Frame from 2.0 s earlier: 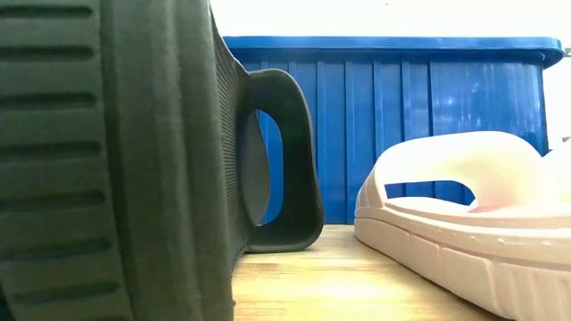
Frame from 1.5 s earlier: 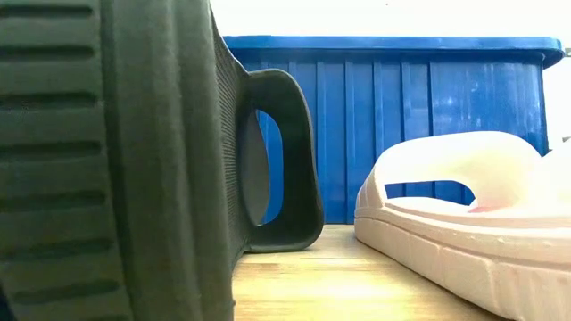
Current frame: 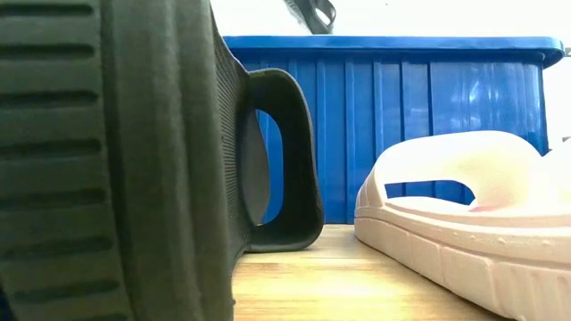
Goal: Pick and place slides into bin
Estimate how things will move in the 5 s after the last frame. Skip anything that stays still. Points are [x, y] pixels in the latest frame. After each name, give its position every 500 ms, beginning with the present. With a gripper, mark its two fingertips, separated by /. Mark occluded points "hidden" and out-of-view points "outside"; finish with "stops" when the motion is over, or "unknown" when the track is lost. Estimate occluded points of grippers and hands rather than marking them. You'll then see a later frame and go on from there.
black slide sandal: [310, 9] [323, 6] [333, 4] [339, 6] [348, 9] hidden hidden hidden hidden hidden hidden
black robot gripper: outside outside outside outside [359, 11]/[369, 14] [373, 32]/[384, 35] [398, 66]/[409, 69] [415, 103]/[426, 105] [421, 143]/[431, 145] [419, 159]/[436, 160] [412, 159]/[441, 160]

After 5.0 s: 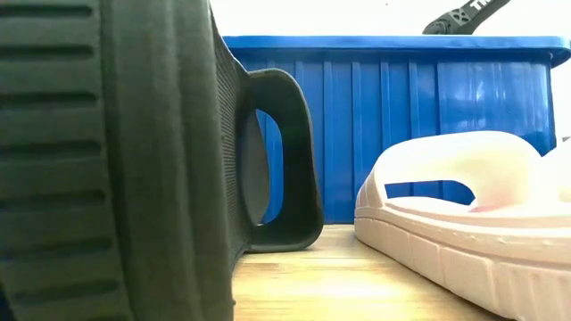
black robot gripper: [412, 159]/[441, 160] [405, 121]/[430, 123] [397, 83]/[420, 85] outside outside outside outside outside outside [566, 125]/[569, 127] [566, 140]/[569, 144]

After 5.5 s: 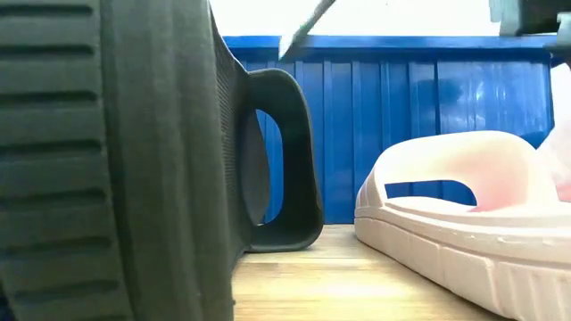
pink slide sandal: [564, 178] [526, 59] [405, 3] [378, 12] [392, 40] hidden hidden hidden hidden hidden hidden
black robot gripper: [566, 156]/[569, 160] outside outside outside [384, 43]/[394, 45] [376, 73]/[387, 75] [370, 120]/[381, 122] [377, 160]/[387, 162] [382, 169]/[393, 171] stops

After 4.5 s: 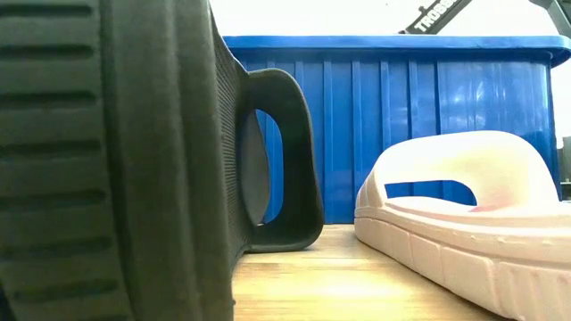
black robot gripper: [382, 169]/[393, 171] [380, 169]/[396, 171] [374, 169]/[401, 170] [369, 163]/[396, 165] [357, 149]/[384, 151] [352, 100]/[378, 102] [349, 27]/[357, 24] outside outside outside [437, 66]/[448, 70]

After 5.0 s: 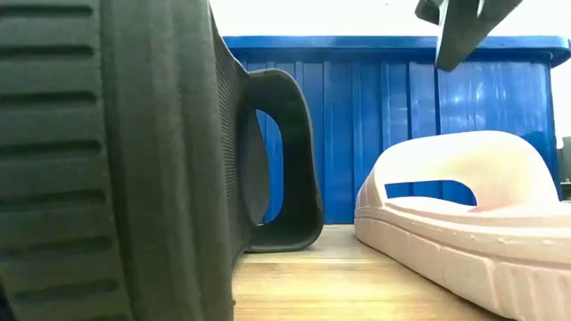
pink slide sandal: [482, 223] [482, 223] [482, 211] [482, 199] [441, 137] [389, 62] [350, 7] [359, 23] hidden hidden hidden
black robot gripper: [437, 66]/[448, 70] [424, 123]/[470, 125] [433, 147]/[463, 151] [442, 172]/[456, 178] outside outside outside [365, 38]/[376, 42] [367, 79]/[378, 82] [381, 122]/[391, 125] [389, 148]/[399, 150]

